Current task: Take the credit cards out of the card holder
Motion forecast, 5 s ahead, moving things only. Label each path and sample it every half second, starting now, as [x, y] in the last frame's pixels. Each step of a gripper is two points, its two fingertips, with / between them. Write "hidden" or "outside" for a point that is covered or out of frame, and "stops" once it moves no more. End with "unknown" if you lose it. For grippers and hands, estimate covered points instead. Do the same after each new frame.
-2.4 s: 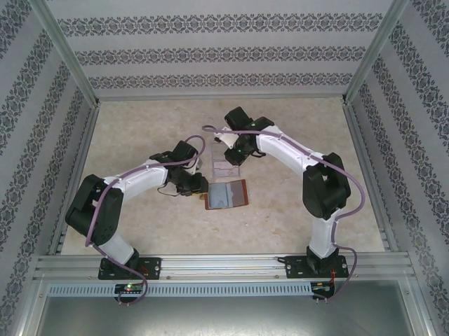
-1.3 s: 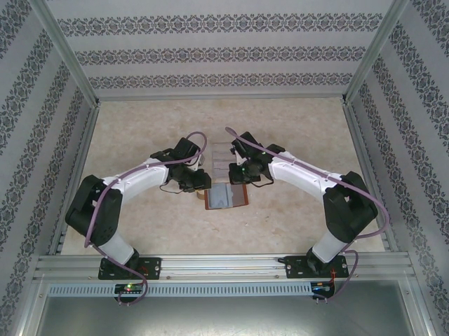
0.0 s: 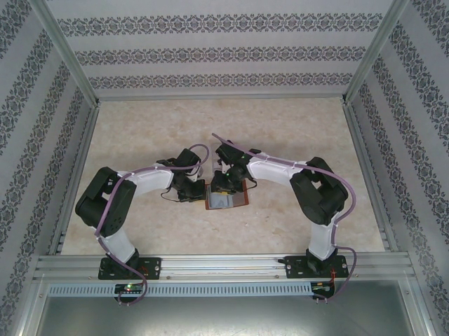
robot's left gripper: [204, 200]/[204, 199] [204, 199]/[205, 199] [204, 199]/[205, 199] [204, 199]/[205, 199] [204, 199]/[205, 199] [202, 199]/[204, 199] [207, 192]/[208, 191] [212, 194]/[213, 194] stops
robot's right gripper: [214, 192]/[220, 193] [217, 192]/[227, 193] [220, 193]/[234, 194] [227, 193]/[238, 193] [239, 192]/[243, 192] [245, 193]/[251, 193] [237, 190]/[244, 190] [224, 190]/[230, 191] [220, 190]/[226, 192] [220, 192]/[226, 193] [224, 192]/[230, 194]

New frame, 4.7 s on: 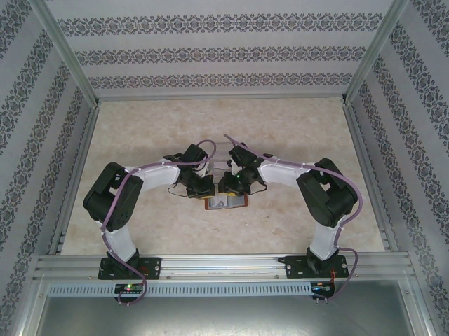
white and pink credit card: [220, 195] [224, 195] [225, 195] [225, 195] [225, 195] [225, 195] [226, 195] [232, 194] stops
robot's right gripper: [221, 192]/[227, 194] [226, 191]/[232, 193] [228, 190]/[233, 191] [226, 191]/[232, 192] [227, 193]/[232, 195] [227, 193]/[230, 194] [230, 193]/[230, 193] [238, 190]/[238, 190] [239, 189]/[239, 189] [232, 191]/[234, 191] [233, 191]/[233, 191]

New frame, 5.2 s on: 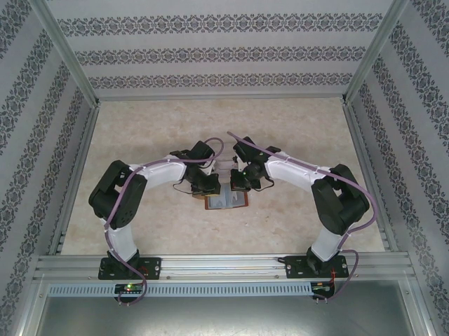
white and pink credit card: [225, 157] [225, 157] [225, 157] [225, 157] [225, 157] [225, 157] [225, 157] [225, 157] [226, 154] [226, 166] [227, 176]
robot's left gripper: [217, 194]/[218, 194] [213, 192]/[216, 192] [205, 196]/[208, 196] [201, 197]/[204, 197] [199, 195]/[201, 195] [198, 196]/[200, 195] [198, 196]/[200, 195] [197, 196]/[200, 195] [198, 195]/[201, 195] [203, 193]/[206, 192] [208, 195]/[209, 194]
robot's right gripper: [234, 190]/[234, 190] [236, 184]/[236, 184] [238, 177]/[238, 177] [234, 159]/[234, 159] [229, 151]/[229, 151] [229, 155]/[229, 155] [228, 159]/[228, 159] [227, 156]/[227, 152] [228, 152]/[230, 146] [226, 159]/[227, 158] [224, 174]/[224, 174]

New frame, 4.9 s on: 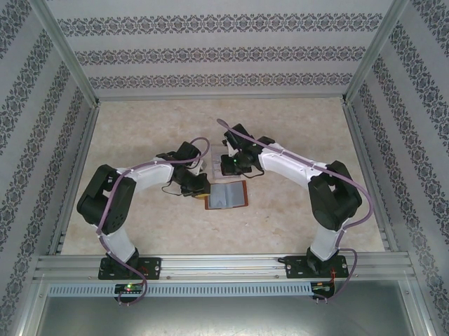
white and pink credit card: [227, 174] [224, 185] [222, 188] [221, 192] stops
robot's right gripper: [225, 171]/[225, 171] [220, 184]/[222, 184] [218, 187]/[222, 188] [217, 193]/[222, 194] [219, 194]/[225, 194] [218, 194]/[230, 195] [219, 195]/[231, 195] [220, 193]/[225, 193] [216, 194]/[223, 194] [214, 194]/[227, 195] [216, 194]/[230, 194]

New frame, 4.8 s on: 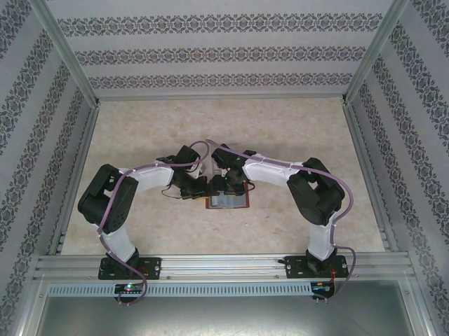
robot's right gripper: [214, 194]/[229, 195] [218, 194]/[232, 194] [220, 194]/[232, 194] [223, 194]/[229, 194] [221, 194]/[226, 194] [220, 196]/[235, 196] [222, 195]/[236, 195] [219, 191]/[226, 192] [217, 194]/[230, 195] [216, 193]/[230, 195] [223, 194]/[229, 195]

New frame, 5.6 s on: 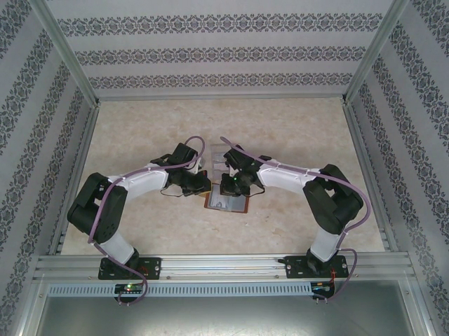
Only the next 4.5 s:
robot's right gripper: [223, 193]/[224, 194] [221, 194]/[222, 194] [218, 196]/[219, 196] [227, 200]/[231, 200] [237, 201]/[243, 201] [238, 196]/[248, 196] [221, 194]/[227, 195] [219, 198]/[223, 199] stops

